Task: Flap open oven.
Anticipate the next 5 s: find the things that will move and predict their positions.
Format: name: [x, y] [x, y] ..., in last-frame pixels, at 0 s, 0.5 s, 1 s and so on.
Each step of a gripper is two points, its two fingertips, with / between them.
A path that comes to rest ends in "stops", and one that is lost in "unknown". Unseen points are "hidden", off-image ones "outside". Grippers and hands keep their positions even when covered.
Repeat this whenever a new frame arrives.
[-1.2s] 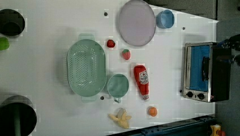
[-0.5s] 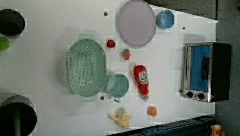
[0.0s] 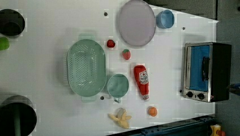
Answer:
blue oven door with black handle: [200, 68] [200, 68] [200, 68] [200, 68] [200, 68] [199, 68] [195, 68] [187, 68] [180, 67] stops
robot gripper: [226, 87]/[226, 89] [220, 79]/[221, 81] [218, 72]/[218, 74] [212, 70]/[212, 72] [206, 69]/[206, 71] [205, 69]/[205, 71] [196, 69]/[196, 71] [182, 69]/[182, 71] [171, 69]/[171, 71] [171, 67]/[171, 69] [194, 65]/[194, 68]

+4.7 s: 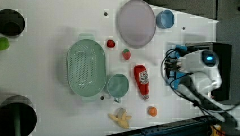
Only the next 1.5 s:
robot gripper: [173, 65]/[173, 67] [209, 64]/[210, 68] [235, 64]/[237, 69] [230, 65]/[232, 69]

